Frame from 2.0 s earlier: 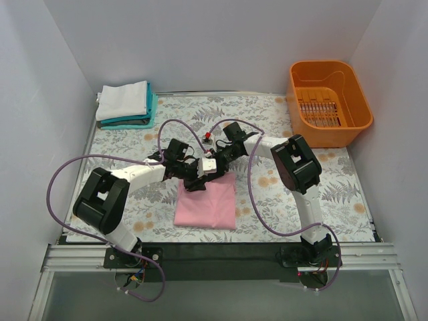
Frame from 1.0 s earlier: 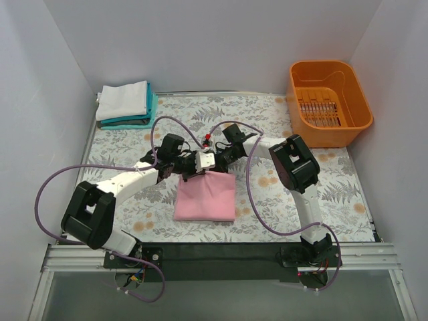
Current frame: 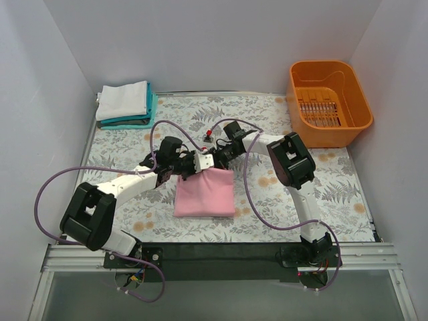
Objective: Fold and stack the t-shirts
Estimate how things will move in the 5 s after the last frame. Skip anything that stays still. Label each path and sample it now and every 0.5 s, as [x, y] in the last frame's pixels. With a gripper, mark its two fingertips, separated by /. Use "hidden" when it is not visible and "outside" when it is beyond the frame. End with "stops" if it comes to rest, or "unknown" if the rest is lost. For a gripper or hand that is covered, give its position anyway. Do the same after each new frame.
folded pink t-shirt: [205, 193] [203, 191] [203, 189] [203, 189] [208, 177] [209, 173] [210, 175] [208, 174] [204, 173] [200, 172] [197, 171]
robot's left gripper: [203, 168]/[203, 170] [203, 165]/[204, 167] [193, 144]/[198, 153] [196, 169]/[199, 171] [192, 161]/[195, 160] [194, 158]/[196, 156] [204, 189]/[207, 186] [192, 176]/[194, 174] [196, 198]/[199, 194] [190, 168]/[192, 166] [185, 157]/[187, 153]
robot's right gripper: [207, 179]/[207, 178] [207, 178]/[207, 178] [230, 140]/[234, 137] [215, 175]/[216, 174] [218, 159]/[220, 158] [220, 157]/[222, 155] [221, 188]/[223, 189] [221, 181]/[222, 180] [215, 199]/[217, 199] [213, 169]/[214, 168] [206, 156]/[208, 156]

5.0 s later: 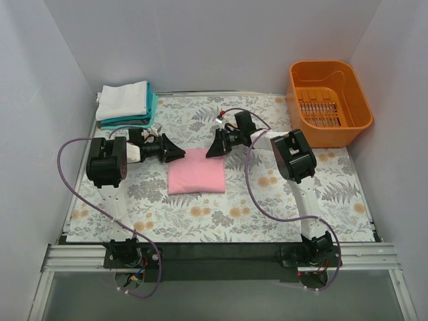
folded pink t-shirt: [197, 171] [202, 169] [207, 166] [211, 165] [214, 169] [217, 172] [218, 173] [218, 173] [218, 170] [217, 164] [216, 161]
robot's left gripper: [183, 156]/[185, 152] [159, 138]/[169, 134] [134, 135]/[147, 126] [133, 142]/[148, 134] [136, 156]/[149, 145] [132, 161]/[146, 146] [133, 165]/[147, 150] [134, 165]/[148, 152] [155, 176]/[168, 165] [186, 168]/[199, 160] [196, 157]/[203, 151]
robot's right gripper: [207, 155]/[208, 155] [221, 147]/[225, 145] [187, 156]/[192, 149] [209, 187]/[210, 184] [187, 162]/[193, 154] [182, 174]/[188, 168] [182, 172]/[187, 166] [186, 169]/[188, 167] [191, 159]/[192, 158] [192, 146]/[193, 146] [197, 138]/[198, 139]

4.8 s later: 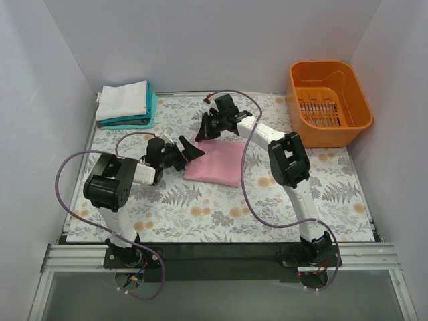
folded pink t-shirt: [216, 162] [216, 161] [202, 148] [178, 127] [164, 102] [155, 95] [156, 94] [152, 89] [144, 87] [133, 91] [130, 96]
robot's left gripper: [193, 161]/[204, 153] [199, 150]/[204, 147] [197, 141]/[199, 140] [167, 116]/[169, 117] [154, 88]/[156, 88] [148, 79]/[150, 79] [148, 77]/[150, 77] [145, 69]/[148, 70] [136, 69]/[138, 70] [115, 74]/[118, 75] [113, 92]/[115, 92]
robot's right gripper: [196, 140]/[196, 140] [197, 137]/[198, 137] [202, 131]/[215, 134] [232, 120]/[249, 120] [232, 129]/[248, 128] [231, 130]/[247, 130] [231, 130]/[247, 130] [230, 130]/[246, 130] [229, 133]/[246, 133] [227, 137]/[243, 137] [224, 143]/[240, 142]

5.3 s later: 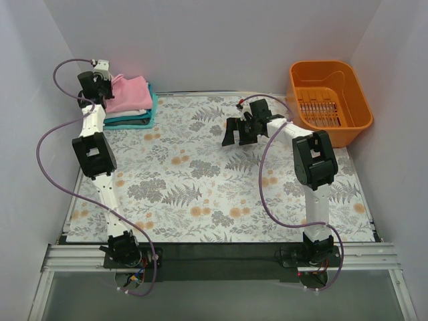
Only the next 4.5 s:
robot's left gripper: [109, 87]/[112, 88] [96, 82]/[106, 83] [96, 91]/[108, 93] [104, 104]/[112, 108] [103, 106]/[112, 112] [104, 107]/[111, 112] [106, 111]/[111, 114] [104, 110]/[106, 111] [99, 107]/[101, 108] [100, 117]/[107, 123]

